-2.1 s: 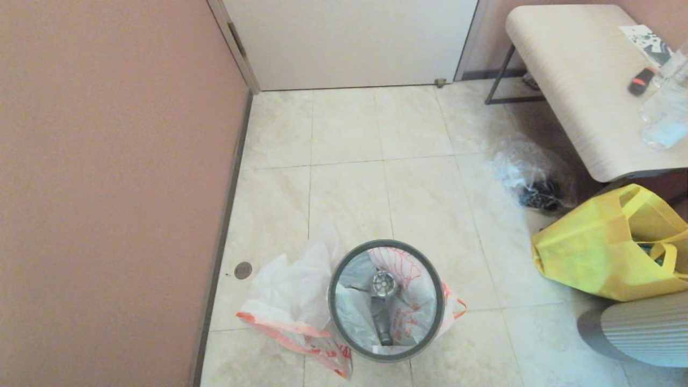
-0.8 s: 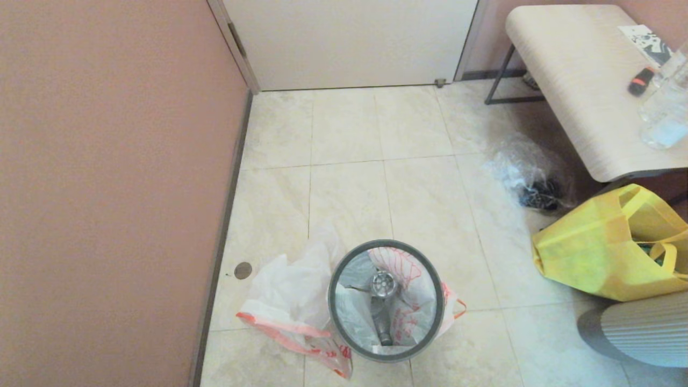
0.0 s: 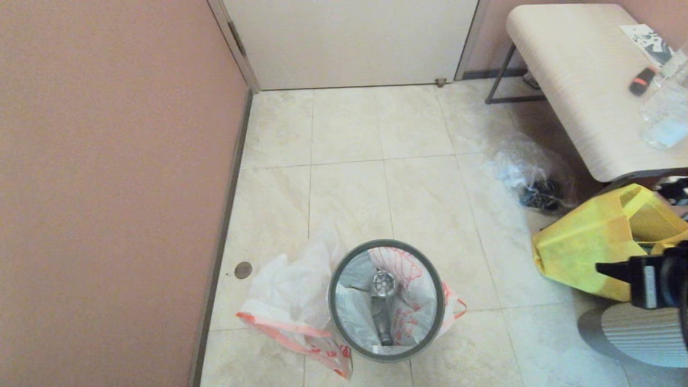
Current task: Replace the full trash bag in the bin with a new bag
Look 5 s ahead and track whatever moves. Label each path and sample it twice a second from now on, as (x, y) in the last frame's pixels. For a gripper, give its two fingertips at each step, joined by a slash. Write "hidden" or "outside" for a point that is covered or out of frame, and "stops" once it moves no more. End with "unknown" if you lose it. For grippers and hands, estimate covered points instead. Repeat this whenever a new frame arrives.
gray bin rim ring: (387, 300) (387, 300) (387, 300) (387, 300) (386, 302) (385, 307) (383, 313) (445, 325) (548, 342) (564, 315) (535, 313)
robot's right gripper: (598, 263)/(599, 263) (487, 268)/(488, 268) (445, 283)/(458, 281) (426, 280)/(458, 277) (436, 277)/(438, 277) (437, 274)/(438, 273) (436, 281)/(437, 281) (503, 292)/(505, 292) (640, 326)/(642, 327) (647, 309)/(649, 309) (596, 310)/(597, 310)

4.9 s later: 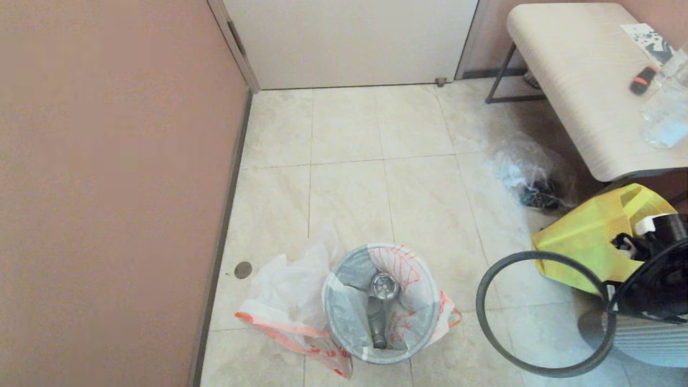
gray bin rim ring: (546, 314) (506, 313) (487, 326) stops
robot's right gripper: (613, 308)/(614, 309) (558, 305)/(559, 305) (538, 318)/(549, 319) (546, 337)/(577, 341) (541, 344)/(542, 344) (482, 322)/(494, 324) (458, 310)/(490, 315) (452, 312)/(490, 318) (454, 317)/(497, 324) (466, 314)/(475, 315) (460, 314)/(461, 314)

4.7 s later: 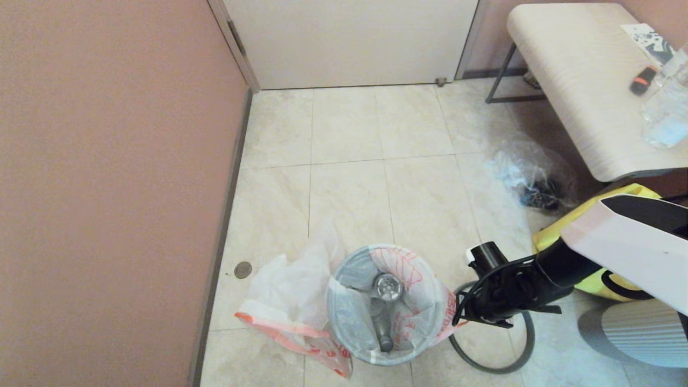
robot's right gripper: (468, 315)/(469, 315) (456, 315)/(457, 315) (445, 309)/(445, 310) (419, 306)/(420, 306) (422, 303)/(423, 303) (463, 312)/(471, 314) (453, 307)/(485, 315) (459, 311)/(500, 321) (456, 318)/(499, 328) (459, 321)/(504, 332) (458, 316)/(502, 325)

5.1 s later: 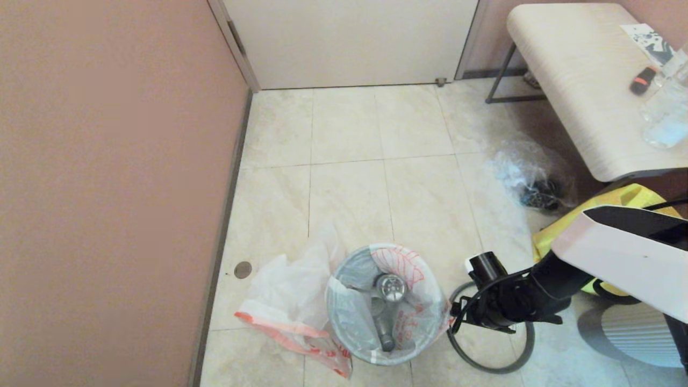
robot's right gripper: (454, 312)/(498, 322) (444, 309)/(486, 316) (453, 316)/(496, 322) (444, 308)/(486, 313) (441, 313)/(482, 319) (445, 324)/(487, 326) (449, 320)/(490, 321) (455, 319)/(486, 320) (468, 320)/(469, 320) stops

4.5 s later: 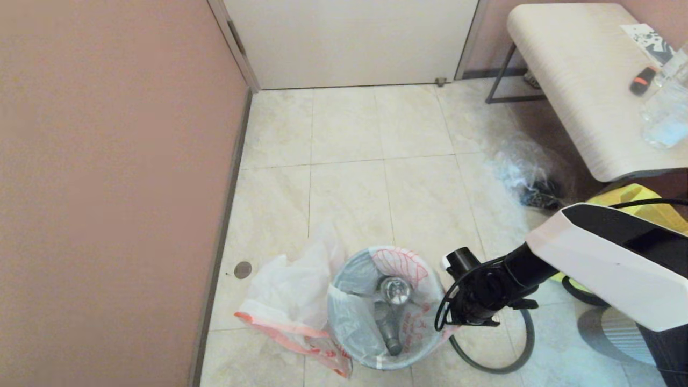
trash bag filled with bottles: (390, 307) (392, 307) (394, 307) (396, 306) (395, 304) (391, 303) (389, 304) (383, 300) (378, 295) stops
robot's right gripper: (461, 318)/(462, 318) (466, 315)/(467, 315) (467, 309)/(468, 309) (454, 307)/(455, 307) (448, 307)/(449, 308) (431, 309)/(432, 309) (416, 310)/(417, 310) (412, 307)/(413, 307) (407, 308)/(408, 308) (405, 305)/(406, 305) (400, 305)/(401, 305)

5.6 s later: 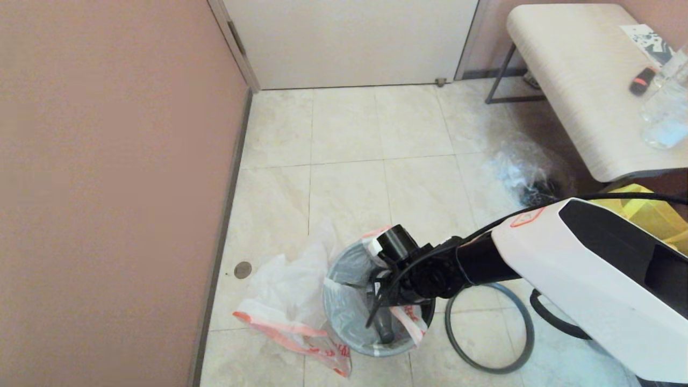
round dark trash bin: (380, 298) (376, 294) (376, 293) (374, 292) (373, 292) (372, 292) (369, 292) (364, 295) (358, 298) (361, 292) (367, 288)
trash bag filled with bottles: (374, 293) (372, 290) (372, 289) (370, 288) (368, 288) (366, 287) (363, 288) (359, 293) (354, 297) (357, 289) (365, 281)
empty white bag with red trim: (296, 302) (293, 301) (292, 301) (292, 301) (291, 300) (290, 299) (288, 298) (283, 297) stops
robot's right gripper: (389, 294)/(390, 294) (388, 288)/(389, 288) (401, 295)/(402, 295) (397, 291)/(398, 291) (383, 288)/(384, 288) (378, 284)/(379, 284) (373, 288)/(374, 288) (362, 288)/(362, 288) (362, 287)/(363, 287) (369, 281)/(370, 281) (384, 280)/(385, 280)

